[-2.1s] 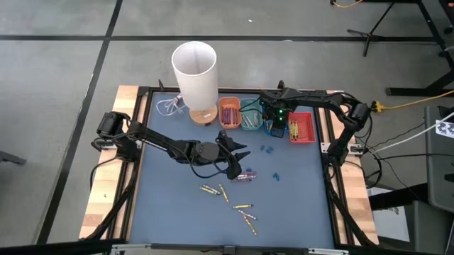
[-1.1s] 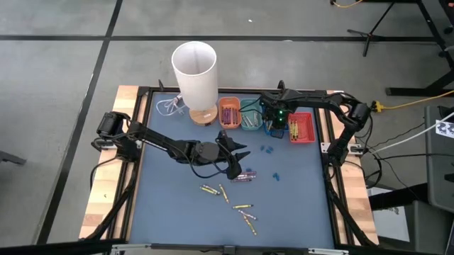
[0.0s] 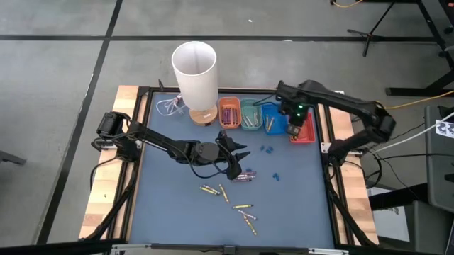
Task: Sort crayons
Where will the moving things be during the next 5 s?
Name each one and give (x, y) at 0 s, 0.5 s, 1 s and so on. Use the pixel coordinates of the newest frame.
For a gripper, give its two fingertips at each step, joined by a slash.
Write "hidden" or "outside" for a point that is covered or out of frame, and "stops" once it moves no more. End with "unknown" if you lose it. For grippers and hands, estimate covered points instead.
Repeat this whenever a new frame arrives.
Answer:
golden yellow crayon: (223, 193) (223, 193) (223, 193) (223, 193) hidden hidden hidden hidden hidden (272, 121) hidden
yellow crayon: (209, 191) (209, 191) (209, 191) (209, 191) hidden hidden hidden hidden hidden (203, 200) (203, 200)
robot's left gripper: (248, 147)/(250, 153) (248, 147)/(250, 153) (246, 149)/(248, 154) (239, 178)/(237, 184) (232, 195)/(230, 201) (229, 197)/(227, 202) (229, 197)/(229, 198) (236, 190)/(236, 191) (258, 156)/(258, 157) (272, 125)/(272, 126) (283, 115)/(284, 115)
robot's right gripper: (295, 126)/(295, 125) (301, 122)/(302, 121) (297, 118)/(300, 115) (296, 119)/(301, 115) (296, 119)/(301, 115) (296, 119)/(301, 115) (296, 119)/(301, 115) (296, 119)/(301, 115) (296, 119)/(301, 114) (296, 118)/(301, 113) (298, 108)/(303, 103)

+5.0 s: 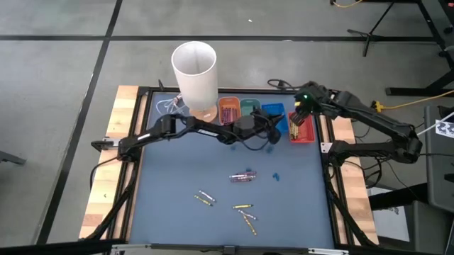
robot's left gripper: (283, 115)/(284, 115) (280, 107)/(283, 110) (283, 114)/(285, 119) (241, 160)/(241, 165) (224, 192)/(223, 198) (205, 192)/(204, 197) (204, 192)/(203, 196) (204, 194)/(204, 194) (219, 187)/(219, 187) (256, 152)/(256, 152) (254, 123)/(254, 123)
robot's right gripper: (298, 108)/(303, 103) (292, 115)/(296, 110) (288, 121)/(292, 116) (279, 129)/(282, 123) (274, 139)/(275, 132) (274, 139)/(275, 133) (274, 139)/(275, 133) (274, 139)/(275, 133) (275, 140)/(276, 133) (287, 138)/(289, 131) (288, 136)/(290, 130)

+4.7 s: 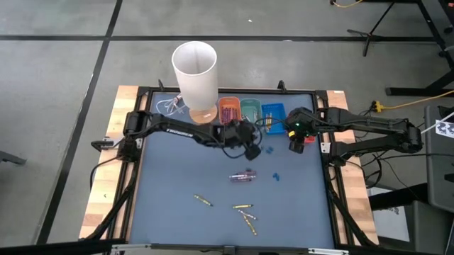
robot's left gripper: (257, 138)/(257, 139) (253, 117)/(253, 118) (252, 115)/(253, 115) (251, 113)/(253, 115) (254, 119)/(257, 122) (258, 150)/(260, 154) (245, 178)/(246, 182) (238, 181)/(238, 185) (233, 181)/(234, 186) (233, 183)/(234, 184) (237, 185)/(237, 186)
robot's right gripper: (288, 136)/(290, 130) (288, 136)/(290, 130) (288, 136)/(290, 130) (288, 136)/(290, 130) (277, 145)/(278, 139) (271, 153)/(271, 147) (262, 150)/(262, 145) (259, 158)/(258, 152) (258, 163)/(257, 157) stops

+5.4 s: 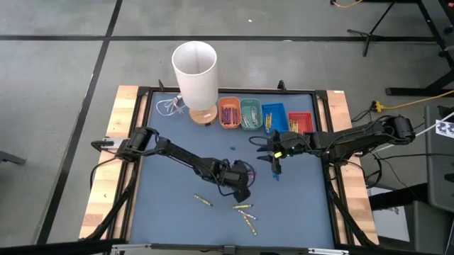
robot's left gripper: (242, 182)/(242, 183) (246, 157)/(246, 157) (241, 126)/(241, 126) (237, 118)/(238, 118) (237, 119)/(241, 120) (238, 140)/(241, 143) (232, 163)/(234, 167) (233, 167)/(235, 171) stops
robot's right gripper: (257, 158)/(257, 152) (258, 148)/(259, 141) (258, 147)/(260, 140) (259, 147)/(260, 140) (260, 154)/(260, 147) (256, 166)/(255, 160) (253, 173)/(252, 166) (253, 174)/(253, 168) stops

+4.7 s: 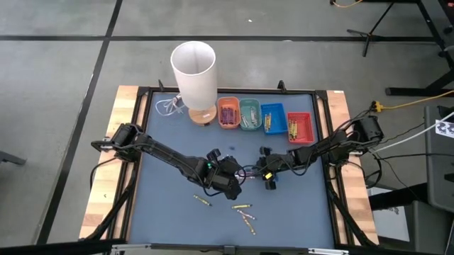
purple crayon: (246, 173) (246, 173) (246, 172) (239, 152) (235, 126) (232, 112) (231, 110) (231, 110) (232, 114) stops
robot's left gripper: (233, 167)/(235, 171) (233, 167)/(235, 171) (228, 173)/(230, 177) (227, 177)/(229, 182) (227, 176)/(229, 181) (227, 175)/(229, 179) (227, 175)/(229, 180) (227, 175)/(229, 179) (227, 175)/(229, 179) (234, 178)/(236, 182) (234, 176)/(235, 180)
robot's right gripper: (253, 176)/(253, 169) (253, 174)/(252, 172) (253, 173)/(253, 172) (241, 161)/(241, 160) (242, 125)/(242, 125) (237, 115)/(238, 115) (236, 115)/(237, 115) (236, 115)/(237, 115) (234, 118)/(238, 114) (240, 125)/(243, 118) (261, 144)/(260, 137)

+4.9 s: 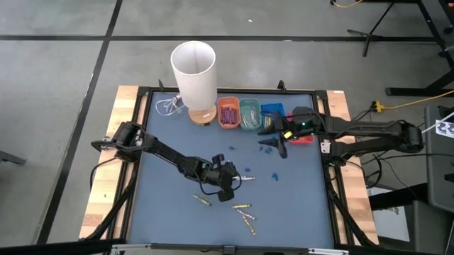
white crayon: (237, 178) (237, 178) (237, 178) (238, 178) (242, 174) (248, 150) (248, 126) (247, 121) stops
white crayon: (245, 178) (245, 179) (245, 180) (245, 181) (248, 187) stops
robot's left gripper: (235, 176)/(236, 180) (232, 177)/(232, 181) (232, 178)/(233, 182) (232, 180)/(232, 181) (236, 178)/(236, 178) (245, 158)/(246, 158) (247, 130)/(247, 130) (244, 122)/(245, 122) (244, 124)/(246, 125) stops
robot's right gripper: (258, 142)/(258, 134) (263, 157)/(262, 150) (265, 165)/(264, 157) (265, 167)/(264, 160) (264, 167)/(264, 160) (260, 176)/(259, 169) (259, 180)/(258, 173) (257, 180)/(256, 173) (260, 187)/(258, 179) (258, 190)/(257, 183) (255, 191)/(254, 183)

